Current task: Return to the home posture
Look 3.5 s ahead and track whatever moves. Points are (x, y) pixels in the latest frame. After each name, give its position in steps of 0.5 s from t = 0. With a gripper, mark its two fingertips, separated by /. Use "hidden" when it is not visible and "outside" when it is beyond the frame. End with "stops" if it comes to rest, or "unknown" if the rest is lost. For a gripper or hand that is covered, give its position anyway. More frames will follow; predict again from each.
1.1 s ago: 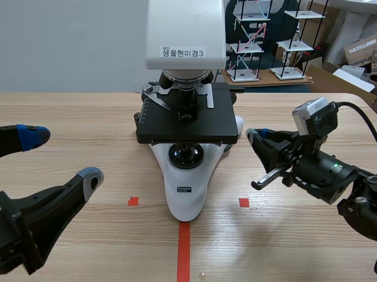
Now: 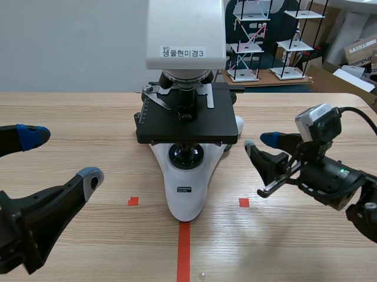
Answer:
robot's right gripper: (253, 147)/(268, 139) (266, 177)/(305, 145) (295, 185)/(342, 143) (295, 186)/(344, 143) (296, 184)/(344, 142) stops

